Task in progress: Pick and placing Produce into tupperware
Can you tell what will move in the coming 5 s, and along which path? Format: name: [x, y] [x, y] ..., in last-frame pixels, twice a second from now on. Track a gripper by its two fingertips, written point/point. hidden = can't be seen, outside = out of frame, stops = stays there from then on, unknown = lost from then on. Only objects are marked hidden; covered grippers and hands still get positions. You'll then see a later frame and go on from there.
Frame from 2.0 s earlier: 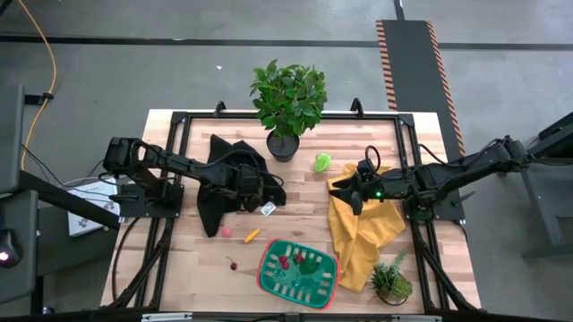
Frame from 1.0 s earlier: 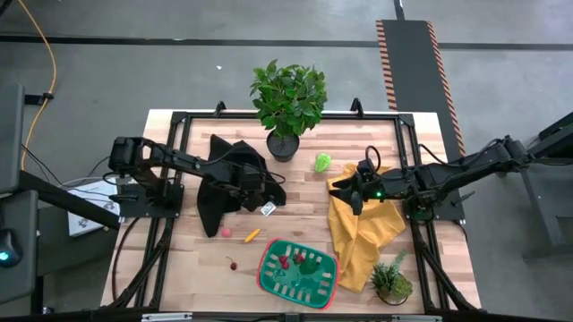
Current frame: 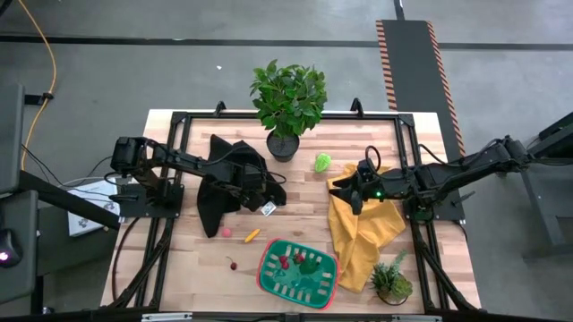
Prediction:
round green artichoke: hidden hidden hidden hidden [264, 191] [266, 191] [268, 191] [270, 198] [270, 217] [278, 224] [288, 232]
robot's left gripper: [243, 187]/[251, 195] [245, 187]/[252, 195] [255, 184]/[262, 192] [256, 185]/[263, 193] [256, 190]/[263, 198] [265, 193]/[271, 201] [269, 190]/[273, 199] [273, 196]/[274, 206] [276, 218]/[274, 230] [284, 218]/[282, 233] [294, 229]/[291, 245]

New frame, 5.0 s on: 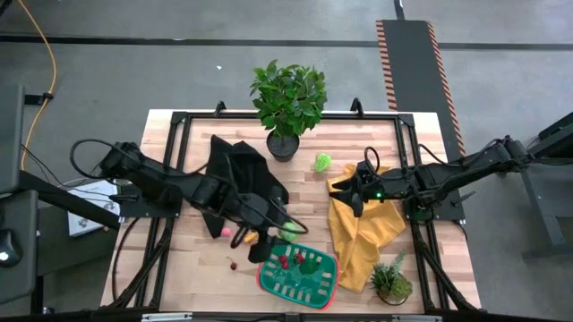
round green artichoke: [288, 232] [289, 255] [290, 263] [290, 269] [290, 273] [291, 274] [291, 274] [289, 274] [287, 275] stops
robot's left gripper: [294, 229]/[291, 245] [295, 250]/[291, 266] [296, 260]/[291, 274] [294, 265]/[289, 279] [293, 268]/[289, 282] [295, 270]/[290, 284] [295, 269]/[290, 283] [295, 267]/[290, 285] [295, 268]/[290, 284] [292, 264]/[288, 276] [284, 247]/[282, 255]

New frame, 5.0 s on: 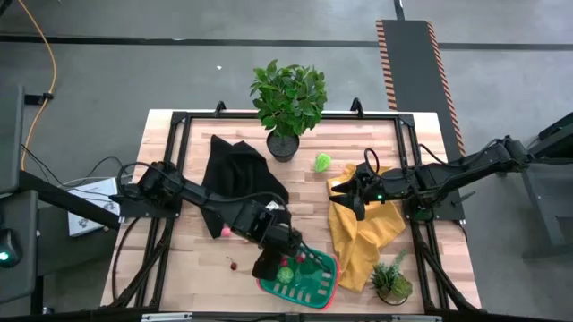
robot's left gripper: [284, 247]/[282, 255] [271, 226]/[271, 227] [259, 194]/[259, 195] [239, 174]/[239, 174] [225, 172]/[225, 172] [220, 175]/[220, 175] [223, 176]/[223, 177] stops
robot's right gripper: [329, 197]/[331, 190] [328, 198]/[330, 191] [327, 168]/[335, 163] [329, 160]/[338, 158] [322, 160]/[331, 160] [324, 157]/[333, 159] [328, 154]/[338, 155] [330, 152]/[339, 154] [318, 154]/[333, 157] [315, 155]/[332, 162] [314, 158]/[330, 167]

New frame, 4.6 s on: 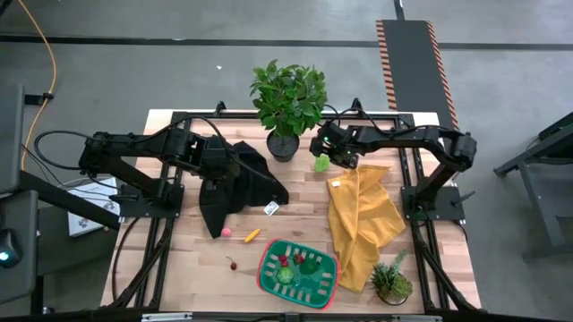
light green lettuce: [322, 162] [322, 162] [322, 162] [321, 163] [321, 163] [321, 163] [324, 164] [325, 165] [324, 168] [321, 171] [320, 176]
robot's right gripper: [314, 155]/[331, 162] [314, 159]/[330, 167] [314, 157]/[330, 167] [313, 159]/[328, 168] [314, 159]/[326, 167] [314, 159]/[325, 167] [317, 160]/[328, 168] [319, 161]/[329, 169] [319, 161]/[328, 167] [314, 163]/[323, 168] [312, 173]/[321, 177]

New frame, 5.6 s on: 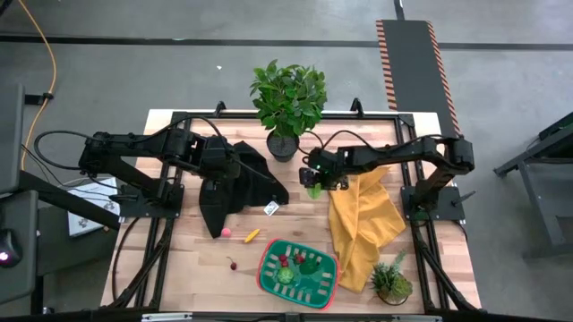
light green lettuce: [314, 189] [307, 209] [302, 230] [297, 252] [296, 251] [301, 245] [296, 253] [298, 259] [302, 263] [303, 267] [304, 271]
robot's left gripper: [228, 176]/[228, 177] [229, 176]/[229, 177] [229, 183]/[230, 183] [240, 189]/[241, 189] [241, 191]/[242, 192] [236, 192]/[236, 192] [224, 205]/[224, 205] [207, 232]/[207, 233] [198, 243]/[198, 243] stops
robot's right gripper: [306, 187]/[315, 189] [297, 208]/[305, 207] [285, 231]/[289, 226] [294, 262]/[291, 253] [296, 267]/[290, 255] [302, 253]/[300, 239] [299, 264]/[298, 250] [291, 267]/[293, 254] [292, 269]/[297, 256] [293, 271]/[300, 260] [294, 273]/[302, 263]

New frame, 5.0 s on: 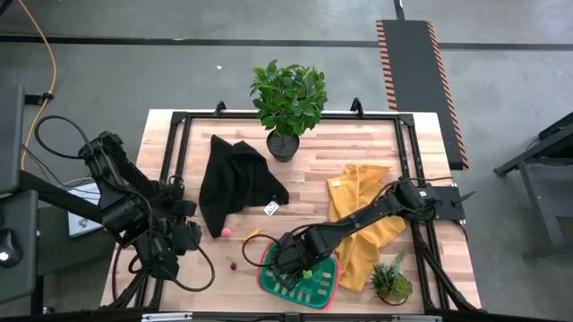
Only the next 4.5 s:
light green lettuce: [304, 271] [302, 273] [294, 278] stops
robot's left gripper: [196, 245]/[196, 246] [197, 245]/[197, 245] [197, 245]/[196, 245] [194, 218]/[194, 219] [191, 175]/[191, 176] [197, 194]/[197, 194] [196, 216]/[196, 216] [199, 228]/[199, 228] [219, 223]/[216, 230] [223, 224]/[219, 231]
robot's right gripper: [294, 273]/[302, 263] [292, 276]/[302, 264] [282, 281]/[293, 268] [267, 255]/[277, 242] [287, 207]/[301, 194] [312, 194]/[327, 183] [315, 192]/[331, 181] [315, 194]/[331, 182] [315, 198]/[331, 186] [315, 199]/[331, 187]

